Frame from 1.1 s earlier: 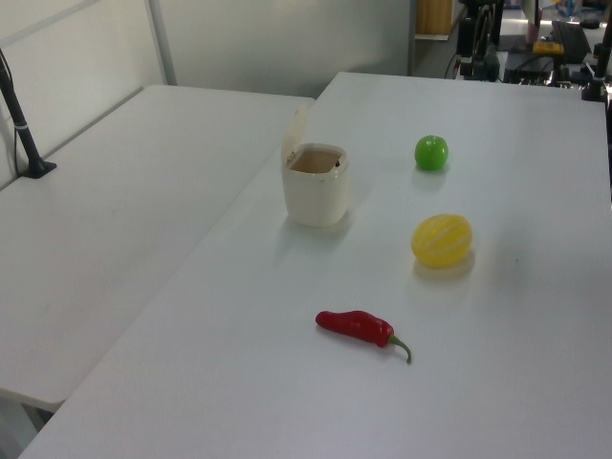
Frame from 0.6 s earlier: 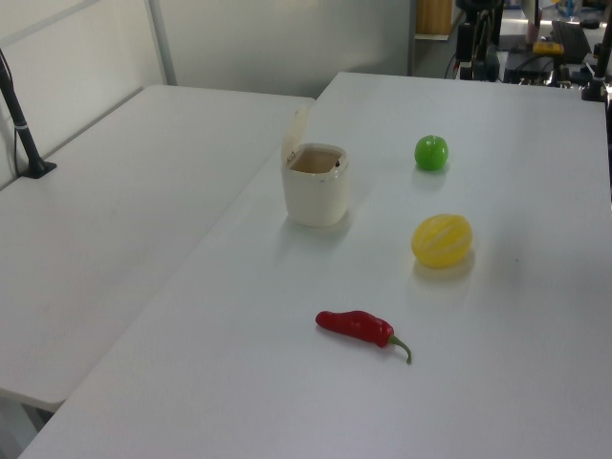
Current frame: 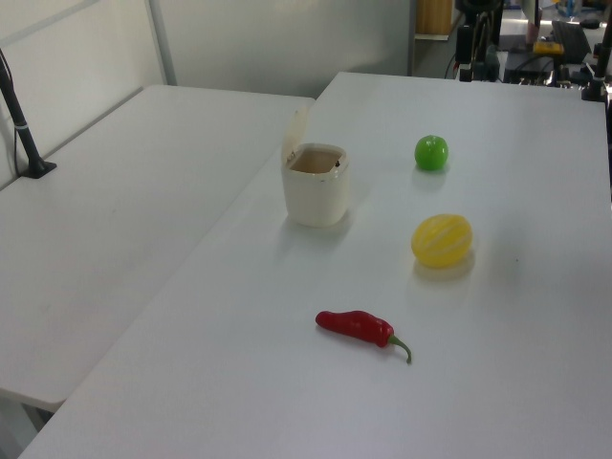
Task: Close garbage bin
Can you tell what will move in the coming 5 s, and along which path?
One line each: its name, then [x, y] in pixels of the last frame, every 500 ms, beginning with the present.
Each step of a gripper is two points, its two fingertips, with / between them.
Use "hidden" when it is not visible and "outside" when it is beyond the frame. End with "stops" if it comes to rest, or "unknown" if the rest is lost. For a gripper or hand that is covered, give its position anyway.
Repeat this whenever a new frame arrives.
white garbage bin lid: [295, 135] [295, 135] [295, 135] [295, 135] [295, 135] [295, 135] [295, 135] [297, 135] [305, 142] [311, 152] [313, 157]
gripper: [478, 62]/[465, 81] [468, 76]/[465, 80] [452, 82]/[452, 83] [394, 80]/[394, 80] [334, 76]/[334, 76] [299, 77]/[299, 77] [282, 96]/[282, 96] [286, 111]/[286, 111] [299, 129]/[298, 129] [318, 145]/[318, 145] [327, 152]/[327, 152]

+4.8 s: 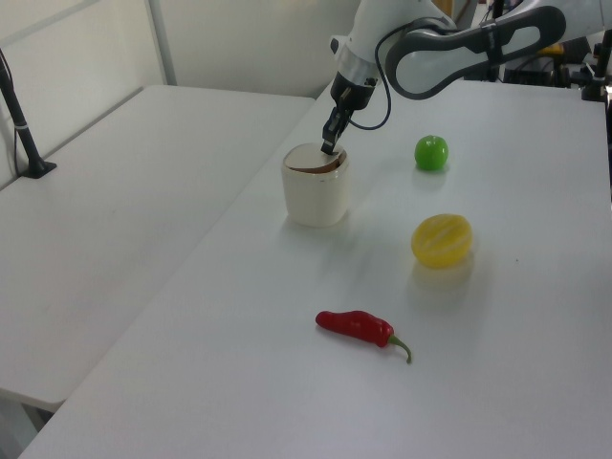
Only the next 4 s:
gripper: [326, 151]/[326, 151] [329, 154]/[329, 154] [331, 159]/[331, 159] [331, 159]/[331, 159] [331, 159]/[331, 159] [331, 158]/[331, 158] [338, 134]/[338, 135] [388, 104]/[388, 105] [451, 81]/[450, 83]

